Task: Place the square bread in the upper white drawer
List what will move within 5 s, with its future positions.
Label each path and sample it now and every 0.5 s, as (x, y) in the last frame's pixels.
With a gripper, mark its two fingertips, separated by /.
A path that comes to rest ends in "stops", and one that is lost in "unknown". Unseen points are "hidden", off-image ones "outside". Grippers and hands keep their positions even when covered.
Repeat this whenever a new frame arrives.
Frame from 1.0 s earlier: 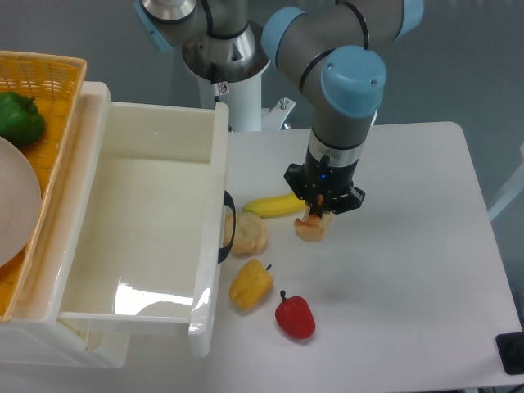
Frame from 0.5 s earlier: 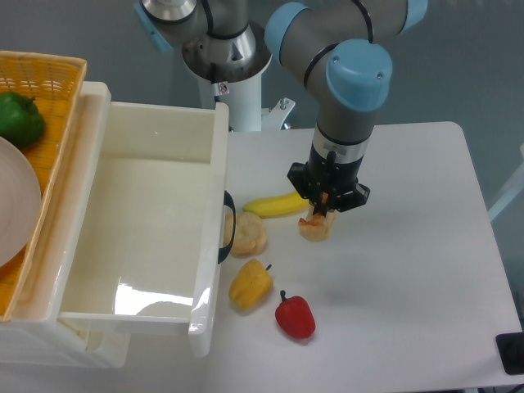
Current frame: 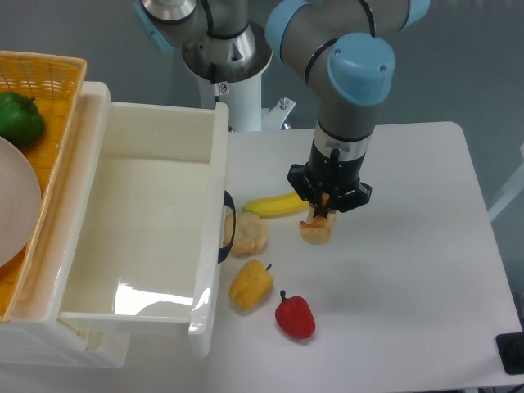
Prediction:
square bread slice: (318, 222) (328, 217) (315, 208) (273, 196) (218, 191) (172, 190) (168, 191) (171, 198) (170, 207) (169, 209) (180, 213)
gripper: (323, 217)/(323, 217) (334, 213)/(334, 213) (320, 207)/(320, 207) (275, 186)/(275, 186) (213, 183)/(213, 183) (179, 188)/(170, 186) (179, 191)/(142, 182) (180, 196)/(130, 183) (180, 207)/(124, 190) (178, 207)/(122, 189) (190, 211)/(133, 194)

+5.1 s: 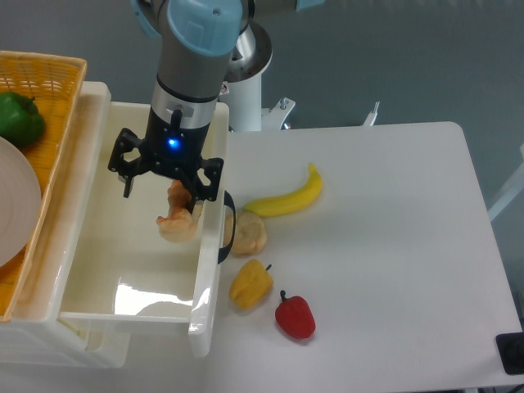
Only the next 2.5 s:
square bread slice: (181, 213) (187, 211) (183, 213) (184, 238) (186, 269) (187, 291)
gripper: (191, 211)/(135, 194) (198, 211)/(141, 193) (195, 207)/(138, 189) (187, 206)/(131, 188) (200, 206)/(144, 188) (262, 190)/(204, 177)

